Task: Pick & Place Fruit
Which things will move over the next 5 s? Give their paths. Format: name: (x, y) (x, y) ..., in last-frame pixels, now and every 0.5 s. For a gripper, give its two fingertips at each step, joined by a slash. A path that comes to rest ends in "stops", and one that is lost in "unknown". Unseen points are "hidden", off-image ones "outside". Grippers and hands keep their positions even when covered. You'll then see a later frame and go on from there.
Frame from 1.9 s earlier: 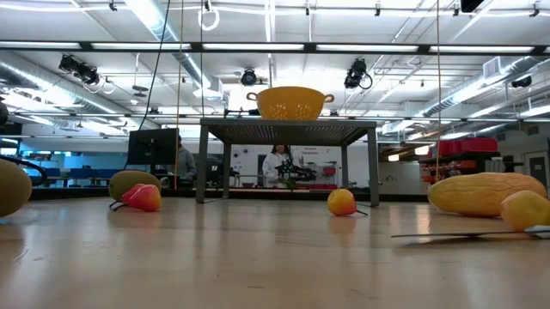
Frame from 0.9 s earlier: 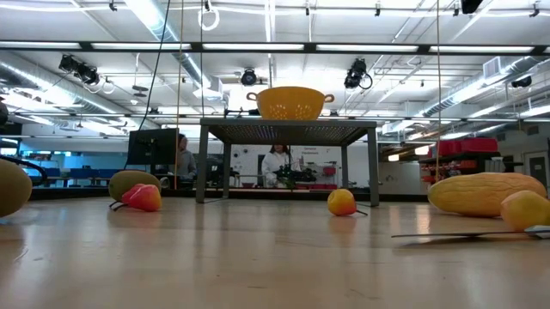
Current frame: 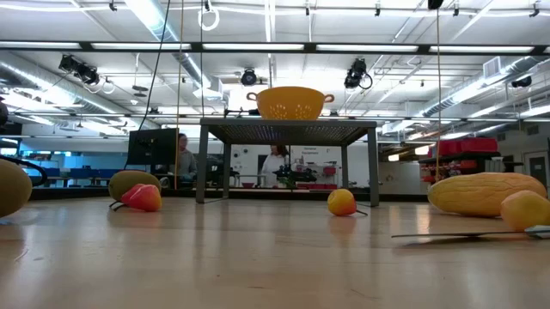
robot's right gripper: outside outside outside outside outside outside outside/(332, 9) (335, 45)/(324, 57) (333, 93)/(319, 101) (338, 138)/(322, 142) (347, 187)/(329, 184)

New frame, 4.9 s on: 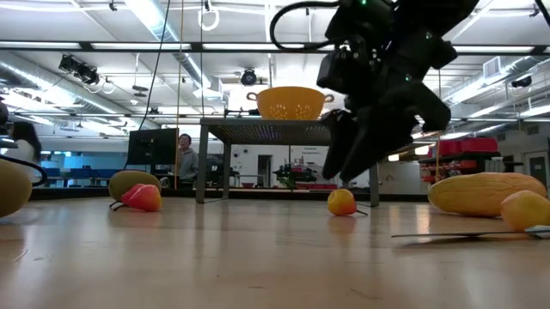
small yellow-red wax apple: (342, 203) (342, 203) (342, 202) (342, 202) (341, 201) (327, 136) (317, 91) (311, 53) (309, 44) (310, 27) (311, 35)
robot's right gripper: (345, 181)/(327, 178) (344, 188)/(327, 184) (347, 211)/(330, 205) (346, 211)/(332, 206) (344, 207)/(332, 203) (324, 131)/(316, 131) (310, 94)/(305, 96) (306, 41)/(305, 47) (301, 41)/(303, 45) (302, 24)/(306, 29) (302, 32)/(307, 38)

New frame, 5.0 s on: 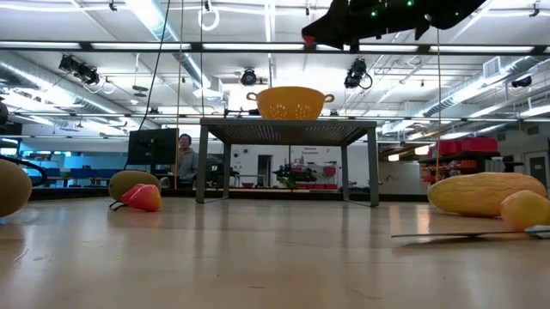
small yellow-red wax apple: (311, 35) (298, 60) hidden hidden hidden hidden hidden hidden hidden hidden hidden
robot's right gripper: (302, 32)/(307, 38) (291, 58)/(295, 62) (290, 60)/(295, 64) (292, 63)/(300, 69) (292, 64)/(301, 69) (295, 33)/(303, 41) (294, 7)/(300, 19) outside/(294, 8) (305, 6)/(300, 22) (371, 24)/(343, 42) (467, 65)/(415, 80)

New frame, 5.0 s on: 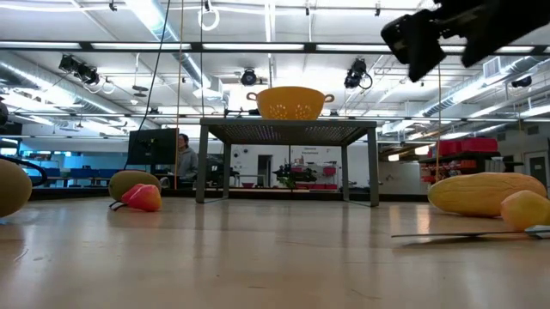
yellow-red wax apple: (527, 211) (527, 211) (527, 211) (524, 211) (522, 211) (509, 211) (496, 210) (499, 210) (504, 211) (489, 186) (474, 160)
robot's right gripper: (467, 65)/(415, 80) (502, 102)/(437, 112) (543, 151)/(464, 154) outside/(479, 180) outside/(476, 201) outside/(479, 209) outside/(474, 217) (541, 227)/(475, 218) (532, 225)/(482, 219) (532, 225)/(482, 219) (494, 168)/(451, 164)

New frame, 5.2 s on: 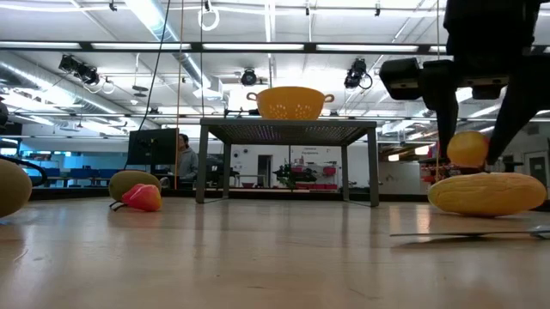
yellow-red wax apple: (468, 150) (413, 118) (357, 86) (324, 59) (307, 35) (294, 12) hidden hidden hidden (298, 27) (292, 54)
robot's right gripper: (487, 162)/(446, 158) (407, 125)/(383, 121) (350, 90)/(334, 87) (308, 57)/(301, 54) (295, 25)/(295, 24) (286, 11)/(289, 15) outside outside outside/(293, 2) (292, 28)/(297, 35) (282, 55)/(288, 61)

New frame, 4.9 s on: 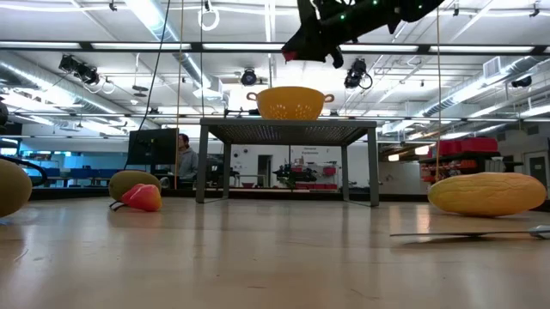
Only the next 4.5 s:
yellow-red wax apple: (290, 52) (297, 64) (301, 72) hidden hidden hidden hidden hidden hidden hidden
robot's right gripper: (283, 51)/(289, 57) (286, 67)/(293, 72) (293, 73)/(300, 77) (292, 73)/(301, 78) (292, 74)/(302, 79) (298, 41)/(305, 45) (300, 38)/(305, 41) outside/(297, 1) outside outside

